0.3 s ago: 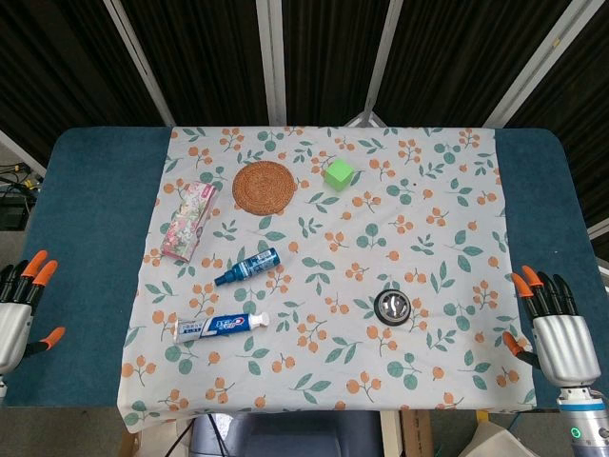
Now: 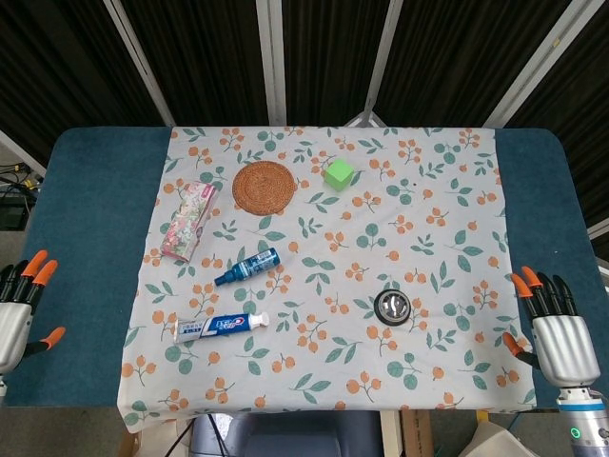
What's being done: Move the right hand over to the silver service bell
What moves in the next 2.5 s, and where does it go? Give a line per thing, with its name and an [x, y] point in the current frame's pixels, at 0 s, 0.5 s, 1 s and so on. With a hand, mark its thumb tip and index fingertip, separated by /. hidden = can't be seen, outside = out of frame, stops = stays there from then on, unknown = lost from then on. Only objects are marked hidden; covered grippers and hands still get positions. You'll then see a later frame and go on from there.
right robot hand: [505, 333]/[513, 274] [499, 335]/[505, 277] [478, 330]/[473, 280] [437, 325]/[421, 285] [411, 338]/[392, 295] [408, 338]/[390, 295]

